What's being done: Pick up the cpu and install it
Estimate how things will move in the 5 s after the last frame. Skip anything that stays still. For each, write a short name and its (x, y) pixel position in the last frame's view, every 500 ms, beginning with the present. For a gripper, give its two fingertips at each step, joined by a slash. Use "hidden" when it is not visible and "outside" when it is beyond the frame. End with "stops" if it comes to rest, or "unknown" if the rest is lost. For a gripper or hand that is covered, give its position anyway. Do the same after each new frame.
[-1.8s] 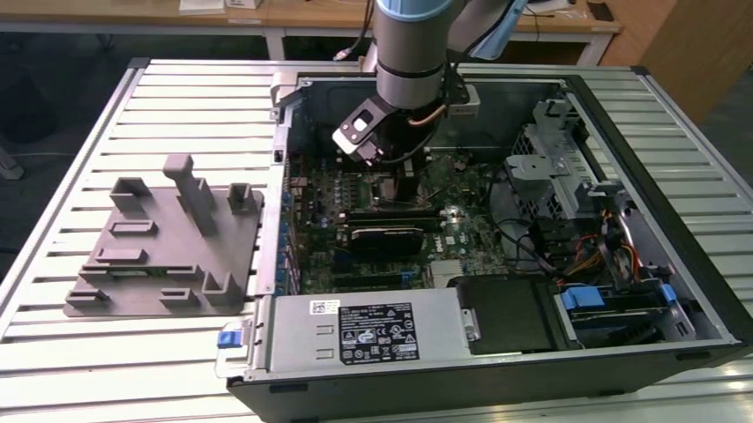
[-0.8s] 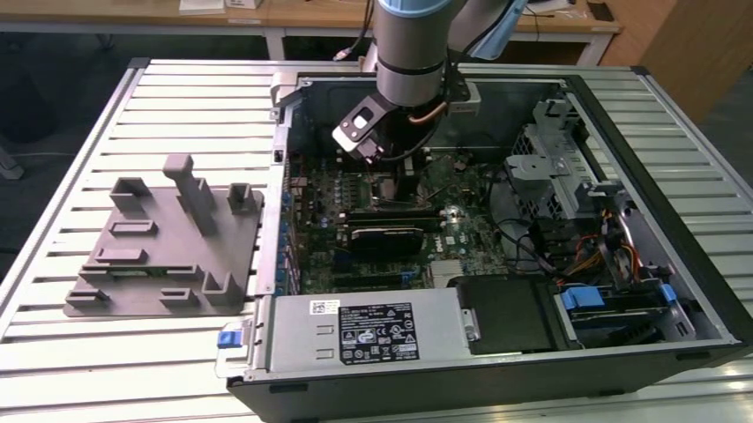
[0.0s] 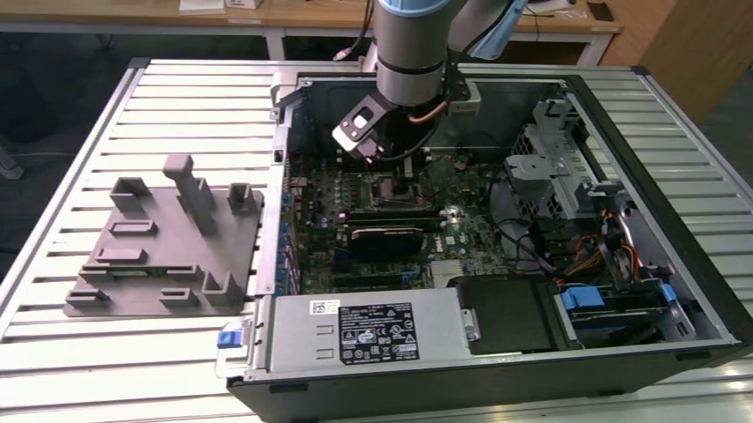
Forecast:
gripper: (399, 197)/(398, 190) (398, 194)/(398, 193) (398, 192)/(398, 192) (397, 193)/(397, 192) (397, 193)/(397, 193) (396, 194)/(396, 194) (396, 194)/(396, 194) (397, 193)/(397, 193) (397, 188)/(397, 188) (399, 181)/(399, 180) (400, 174)/(400, 174)

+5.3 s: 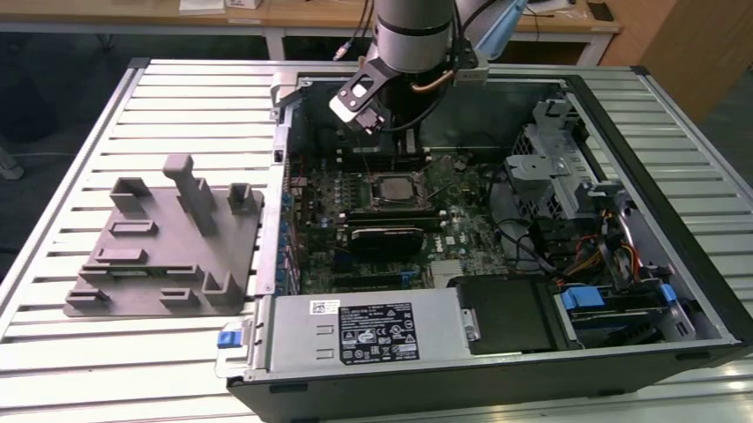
gripper: (400, 174)/(400, 174) (400, 174)/(400, 173) (400, 174)/(400, 173) (400, 173)/(400, 173) (400, 171)/(400, 171) (401, 169)/(401, 168) (401, 168)/(401, 167) (401, 168)/(401, 167) (405, 167)/(405, 167) (410, 167)/(410, 167) (414, 167)/(414, 167)

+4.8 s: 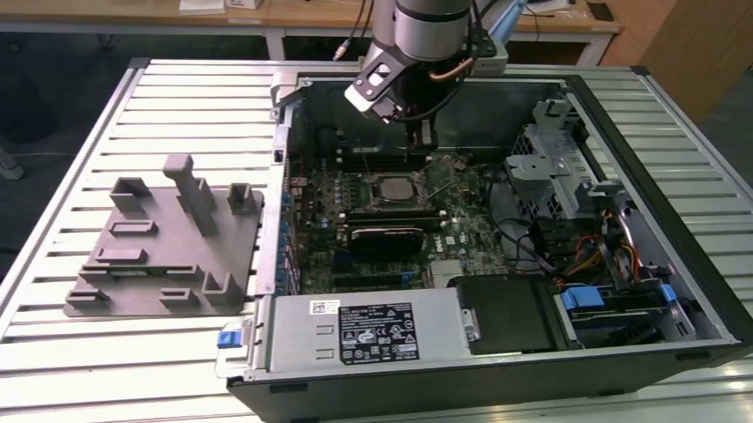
gripper: (412, 167)/(412, 167) (417, 167)/(417, 167) (421, 167)/(421, 167) (426, 167)/(426, 167) (431, 167)/(431, 167) (435, 167)/(435, 167) (440, 167)/(440, 167) (446, 167)/(446, 166) (450, 167)/(450, 166) (455, 167)/(455, 166) (459, 167)/(459, 166)

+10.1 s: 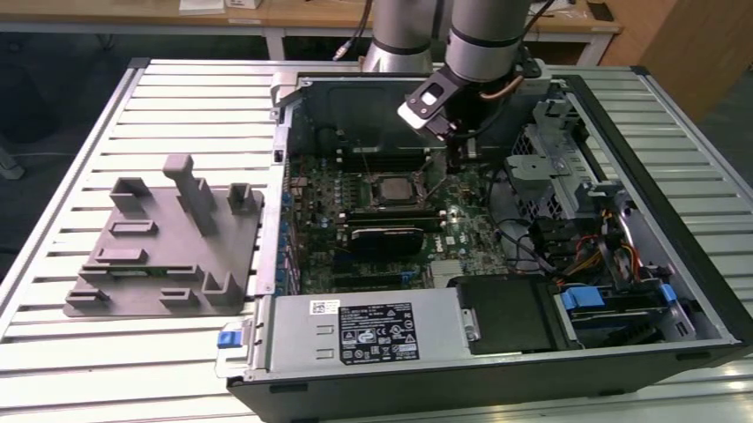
metal CPU socket load plate: (433, 175) (429, 174) (424, 173) (416, 177) (406, 183) (398, 188) stops
gripper: (449, 178)/(449, 177) (443, 178)/(443, 177) (438, 178)/(438, 177) (433, 178)/(433, 178) (429, 178)/(428, 178) (425, 178)/(424, 178) (420, 178)/(420, 178) (414, 180)/(414, 180) (410, 183)/(410, 182) stops

